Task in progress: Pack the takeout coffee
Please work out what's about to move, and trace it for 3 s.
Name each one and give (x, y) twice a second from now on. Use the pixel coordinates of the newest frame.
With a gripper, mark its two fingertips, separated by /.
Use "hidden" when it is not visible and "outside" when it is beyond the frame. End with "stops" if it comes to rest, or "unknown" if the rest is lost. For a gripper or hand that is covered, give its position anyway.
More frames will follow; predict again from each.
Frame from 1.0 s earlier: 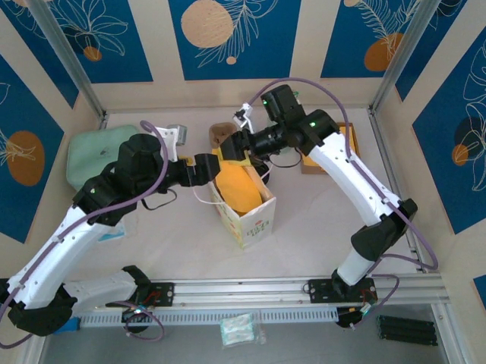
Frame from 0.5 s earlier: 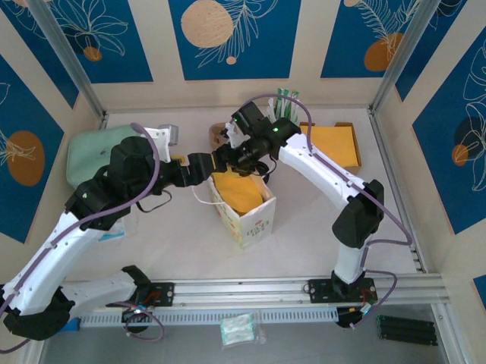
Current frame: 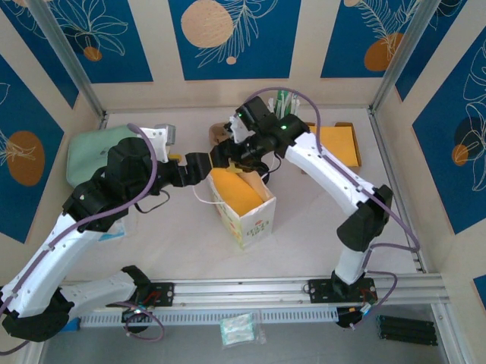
robot's left gripper: (181, 157)/(208, 157) (150, 140)/(181, 137) (118, 153)/(148, 145) (121, 173)/(151, 166) (130, 172)/(158, 170) (144, 174)/(170, 175) (146, 173)/(171, 176)
robot's right gripper: (212, 167)/(228, 169) (245, 138)/(266, 141) (315, 148)/(339, 159) (328, 160)/(355, 169) (329, 164)/(355, 171) (311, 175)/(335, 176) (307, 169)/(331, 168)

